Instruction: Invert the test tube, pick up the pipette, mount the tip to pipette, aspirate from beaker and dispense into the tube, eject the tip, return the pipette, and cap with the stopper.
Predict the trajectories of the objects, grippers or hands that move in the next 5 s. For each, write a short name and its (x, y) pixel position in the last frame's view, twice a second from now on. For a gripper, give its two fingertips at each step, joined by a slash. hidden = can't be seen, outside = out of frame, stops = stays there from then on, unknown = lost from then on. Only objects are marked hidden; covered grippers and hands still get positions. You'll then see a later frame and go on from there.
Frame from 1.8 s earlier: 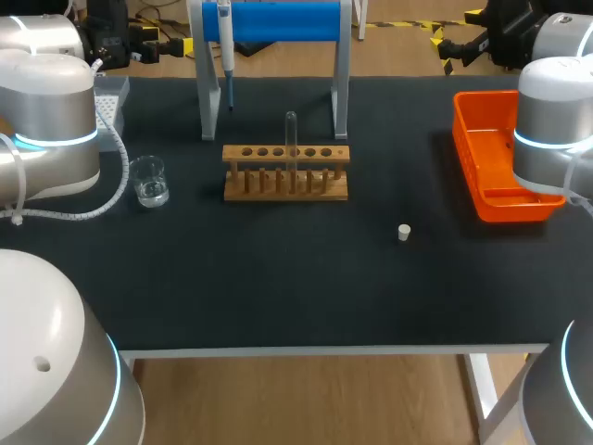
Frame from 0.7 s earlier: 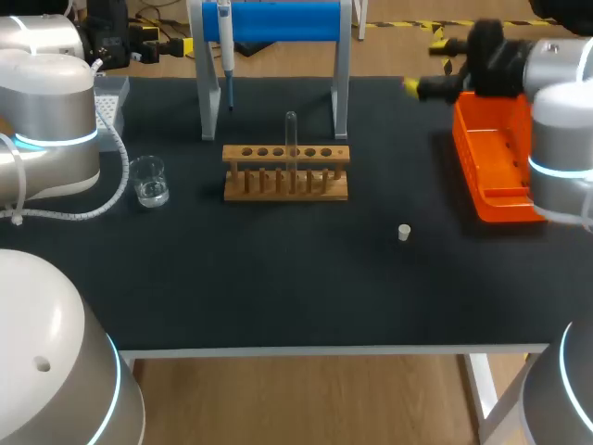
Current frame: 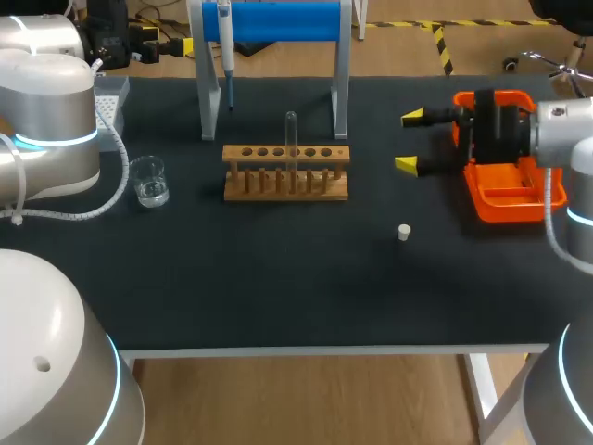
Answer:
robot's left gripper: (160, 32)/(190, 42) (161, 32)/(191, 42) (202, 72)/(226, 97) (213, 101)/(235, 129) (219, 108)/(240, 137) stops
robot's right gripper: (393, 161)/(398, 124) (389, 163)/(395, 126) (389, 163)/(396, 127) (390, 163)/(396, 127) (389, 163)/(396, 127) (385, 164)/(390, 126) (344, 141)/(344, 103) (309, 141)/(305, 109) (293, 147)/(286, 115) (284, 146)/(276, 115) (281, 142)/(275, 119)

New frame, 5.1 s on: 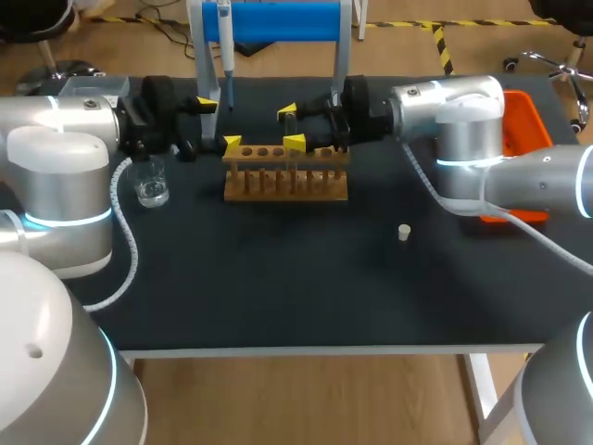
clear glass test tube: (292, 151) (292, 151) (291, 147) (291, 139) (292, 136) (293, 131) (294, 121) (299, 115) (308, 117) (317, 118) (322, 123)
robot's right gripper: (280, 141)/(274, 119) (277, 137)/(274, 122) (275, 130)/(274, 124) (276, 123)/(275, 116) (279, 122)/(278, 116) (278, 114)/(277, 108) (278, 103)/(277, 97) (285, 92)/(285, 86) (293, 95)/(293, 88) (297, 87)/(297, 84) (299, 87)/(301, 90)

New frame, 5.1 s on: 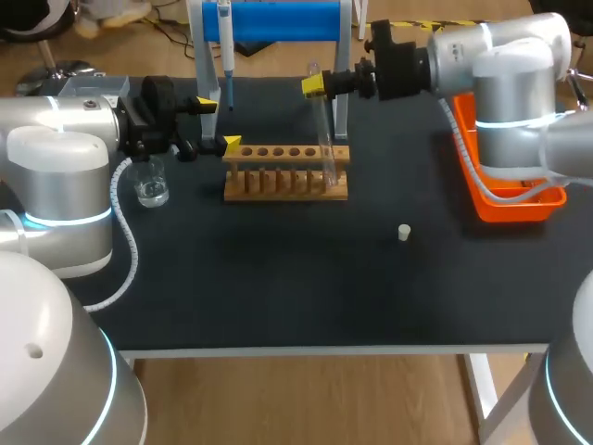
clear glass test tube: (323, 124) (326, 124) (341, 140) (348, 146) stops
robot's left gripper: (218, 108)/(239, 137) (218, 108)/(239, 137) (218, 108)/(239, 137) (218, 108)/(239, 137) (218, 108)/(238, 137) (218, 108)/(239, 137) (247, 98)/(260, 143) (248, 102)/(255, 154) (281, 117)/(283, 166) (290, 125)/(291, 167) (319, 131)/(316, 170)
robot's right gripper: (299, 87)/(301, 91) (300, 90)/(302, 98) (319, 101)/(320, 109) (327, 108)/(327, 117) stops

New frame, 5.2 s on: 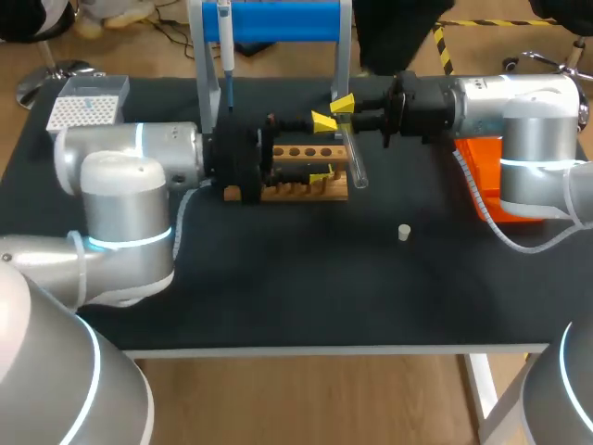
robot's left gripper: (337, 130)/(332, 169) (361, 133)/(354, 172) (368, 141)/(361, 180) (366, 147)/(361, 175) (367, 152)/(364, 168) stops
robot's right gripper: (327, 109)/(326, 118) (327, 109)/(326, 118) (327, 109)/(326, 118) (327, 109)/(326, 118) (327, 109)/(326, 118) (327, 109)/(327, 118) (330, 96)/(328, 128) (371, 98)/(367, 116) (371, 123)/(373, 117) (375, 160)/(387, 140) (357, 183)/(373, 156)

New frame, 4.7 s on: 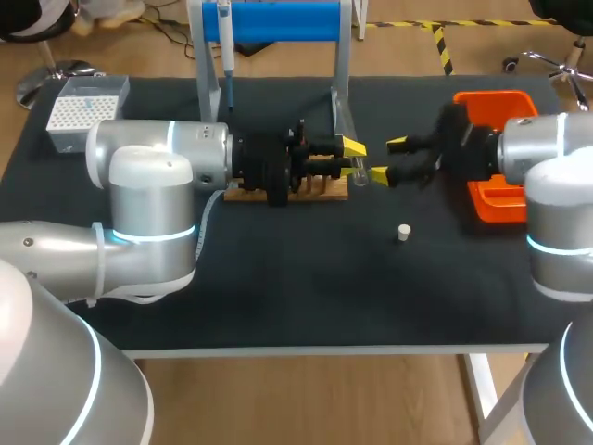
clear glass test tube: (351, 145) (351, 145) (351, 145) (351, 145) (351, 145) (347, 141) (328, 117) (320, 103) (313, 98) (305, 93) (299, 90)
robot's left gripper: (366, 156)/(364, 165) (366, 156)/(364, 165) (366, 156)/(364, 165) (366, 156)/(364, 165) (366, 156)/(364, 165) (361, 151)/(359, 160) (335, 111)/(336, 123) (329, 98)/(329, 110) (327, 95)/(328, 107) (313, 64)/(315, 74) (306, 63)/(308, 71)
robot's right gripper: (369, 171)/(384, 148) (353, 184)/(367, 155) (345, 181)/(358, 152) (337, 181)/(350, 152) (332, 178)/(347, 151) stops

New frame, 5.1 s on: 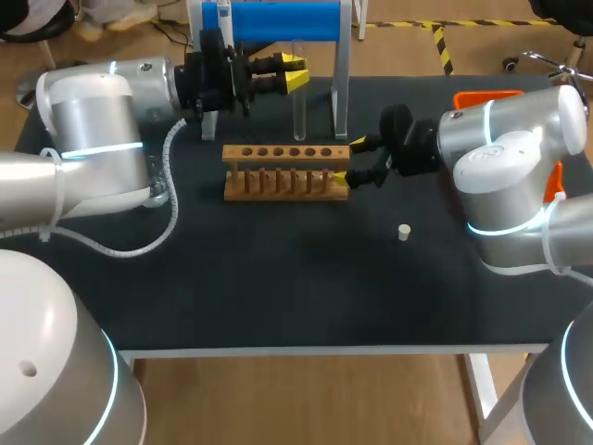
clear glass test tube: (298, 89) (297, 89) (293, 88) (292, 90) (292, 92) (295, 100) (296, 106) (295, 113) (295, 117) (295, 119) (293, 124)
robot's left gripper: (307, 63)/(308, 71) (306, 62)/(307, 70) (301, 57)/(302, 64) (299, 59)/(299, 66) (300, 67)/(301, 74) (304, 75)/(305, 82) (304, 81)/(305, 88) (303, 89)/(304, 96) (302, 95)/(303, 101) (302, 98)/(303, 104) (300, 102)/(301, 109)

